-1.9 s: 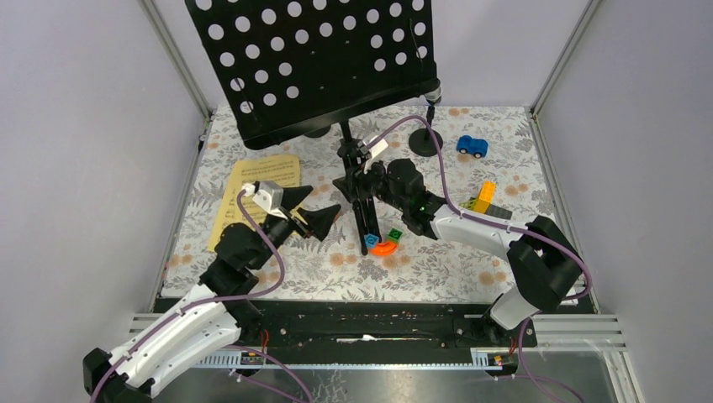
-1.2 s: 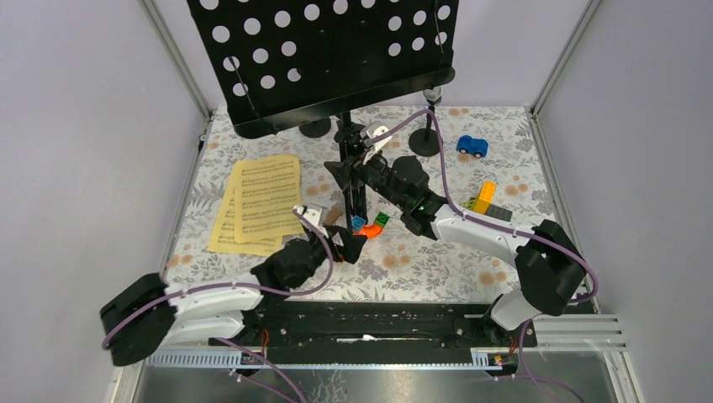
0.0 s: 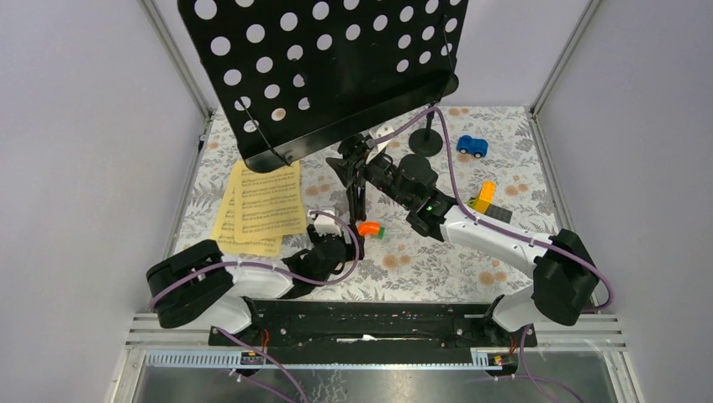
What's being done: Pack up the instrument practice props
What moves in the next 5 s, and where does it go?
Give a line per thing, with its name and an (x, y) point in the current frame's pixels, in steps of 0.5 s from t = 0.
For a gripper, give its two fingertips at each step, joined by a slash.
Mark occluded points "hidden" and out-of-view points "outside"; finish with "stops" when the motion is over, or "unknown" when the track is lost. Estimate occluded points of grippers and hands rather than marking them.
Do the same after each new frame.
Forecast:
black perforated music stand: (324, 89) (303, 80) (290, 78) (243, 98) (220, 124) (227, 152) (247, 165) (263, 169) stops
robot's left gripper: (337, 236)/(363, 236) (339, 226)/(365, 230) (328, 224)/(356, 228) (327, 226)/(338, 225) (312, 250)/(322, 245) (312, 265)/(321, 258) (306, 267)/(322, 253) (294, 253)/(315, 235) (276, 234)/(302, 217) (299, 221)/(335, 216) (314, 204)/(345, 201)
robot's right gripper: (327, 157)/(341, 144) (320, 151)/(334, 138) (301, 165)/(314, 155) (275, 187)/(287, 176) (258, 213)/(269, 204) (261, 228)/(273, 220) (277, 218)/(291, 209) (286, 210)/(302, 196) (297, 197)/(319, 177) (365, 222)/(394, 208) (389, 220)/(420, 212)

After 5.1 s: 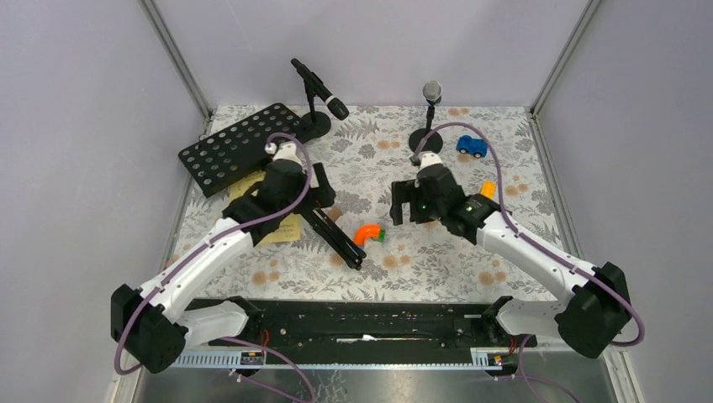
black microphone: (321, 90) (321, 90) (321, 90) (321, 90) (321, 90) (321, 90) (321, 90) (321, 90) (321, 90) (327, 90) (352, 103)
black round-base microphone stand: (314, 114) (314, 114) (314, 114) (314, 114) (314, 114) (314, 114) (314, 114) (314, 114) (314, 114) (320, 114) (343, 127)
robot's left gripper: (304, 199)/(334, 193) (266, 189)/(296, 180) (259, 197)/(291, 191) (259, 193)/(290, 187) (251, 194)/(282, 187) (246, 196)/(277, 186) (244, 196)/(275, 186) stops
robot's right gripper: (392, 212)/(422, 207) (422, 185)/(448, 191) (428, 181)/(454, 183) (416, 166)/(441, 160) (348, 162)/(373, 146) (322, 127)/(345, 109) (325, 131)/(346, 112) (326, 114)/(343, 100) (326, 115)/(343, 102) (333, 115)/(345, 108) (355, 111)/(369, 103)

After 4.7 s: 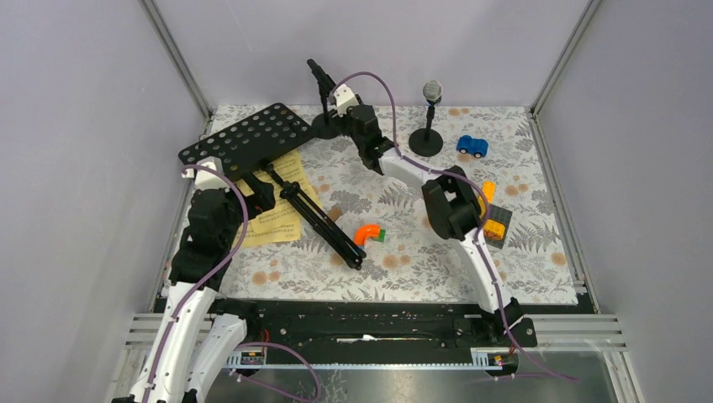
black microphone: (333, 90) (369, 116) (404, 160) (410, 179) (399, 179) (397, 185) stops
black round-base microphone stand: (326, 115) (360, 139) (385, 186) (394, 203) (386, 203) stops
robot's left gripper: (240, 196)/(270, 184) (250, 193)/(279, 183) (293, 201)/(320, 198) (335, 204)/(361, 213) (345, 198)/(370, 211) (359, 192)/(383, 210) (373, 183)/(394, 203) (382, 179)/(399, 194) (390, 181)/(396, 188) stops
robot's right gripper: (342, 115)/(354, 107) (371, 129)/(386, 120) (410, 174)/(425, 164) (413, 193)/(429, 182) (408, 204)/(423, 194) (402, 216)/(422, 202) (396, 216)/(420, 199) (395, 215)/(418, 198) (398, 214)/(414, 202) stops

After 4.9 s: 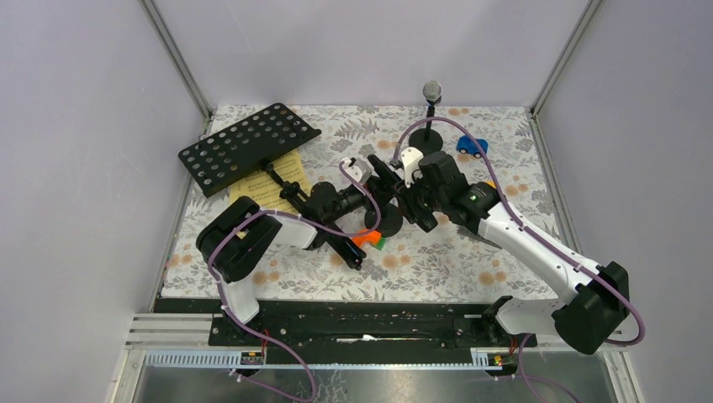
black microphone: (398, 185) (409, 187) (424, 189) (437, 205) (431, 214) (419, 220) (410, 224) (413, 225) (423, 224) (432, 223) (444, 222)
black round-base microphone stand: (384, 207) (395, 211) (405, 204) (377, 173) (369, 164) stops
robot's left gripper: (394, 182)/(400, 189) (405, 183)/(408, 189) (418, 178)/(420, 184) (387, 146)/(391, 150) (372, 136)/(384, 146) (361, 132)/(382, 148) (344, 161)/(368, 174) (316, 162)/(343, 170) (298, 174)/(328, 180) (290, 176)/(320, 180) (286, 176)/(315, 177)
robot's right gripper: (399, 211)/(410, 202) (409, 209)/(421, 200) (422, 213)/(436, 205) (437, 233)/(450, 225) (428, 224)/(442, 221) (410, 227)/(423, 229) (402, 231)/(416, 232) (406, 222)/(427, 224) (413, 126)/(448, 132) (416, 82)/(448, 90) (423, 106)/(440, 108)

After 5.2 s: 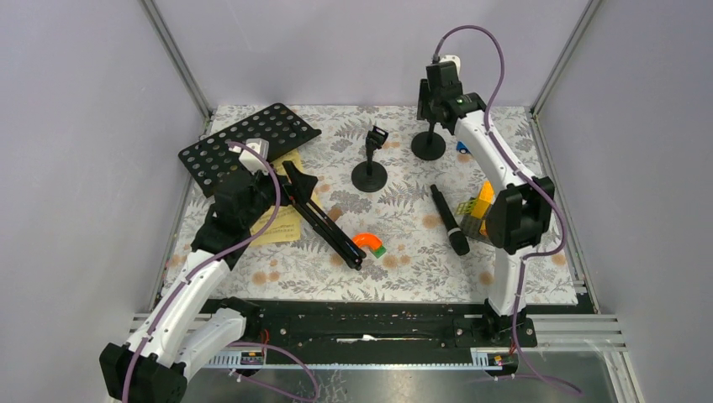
black microphone: (450, 220) (449, 256) (443, 283) stops
silver microphone: hidden hidden (425, 139) (414, 161) (410, 173) (409, 180) (400, 188) (393, 209) (393, 220) (395, 223) (398, 217)
black round-base microphone stand: (429, 135) (421, 159) (411, 177) (395, 197) (388, 209) (383, 217) (371, 222) (358, 228) (354, 231) (355, 231) (358, 226)
robot's left gripper: (288, 177)/(316, 177) (297, 176)/(322, 181) (330, 191)/(354, 205) (361, 205)/(386, 226) (387, 185)/(414, 204) (403, 191)/(410, 196) (391, 193)/(397, 197) (385, 201)/(390, 207) (381, 206)/(385, 213) (381, 208)/(385, 215) (386, 203)/(390, 210)
robot's right gripper: (425, 112)/(443, 113) (429, 130)/(447, 130) (419, 134)/(436, 133) (405, 165)/(422, 160) (406, 174)/(421, 169) (409, 199)/(422, 192) (405, 217)/(418, 208) (412, 200)/(434, 185) (397, 221)/(411, 214) (394, 236)/(402, 231) (391, 242)/(398, 238)

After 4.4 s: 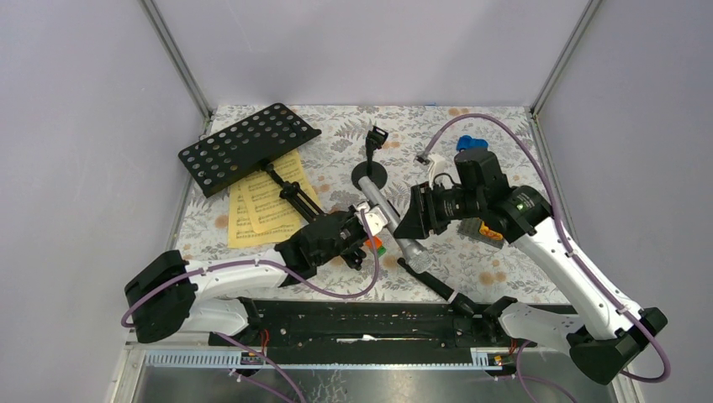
silver microphone: (394, 224) (398, 217) (401, 211) (405, 218) (417, 219) (424, 218) (427, 221) stops
black round-base microphone stand: (354, 232) (358, 227) (362, 222) (340, 191) (311, 194) (296, 202) (294, 210) stops
robot's left gripper: (380, 207)/(385, 214) (386, 203)/(391, 210) (388, 193)/(393, 199) (348, 161)/(355, 164) (317, 158)/(325, 160) (293, 169)/(301, 170) (294, 178)/(302, 179) stops
robot's right gripper: (394, 234)/(402, 229) (391, 242)/(398, 238) (392, 231)/(399, 225) (403, 243)/(409, 234) (406, 237)/(415, 231) (419, 234)/(431, 234) (420, 233)/(438, 233) (414, 223)/(443, 219) (405, 262)/(423, 242) (406, 280)/(421, 259) (415, 280)/(422, 269)

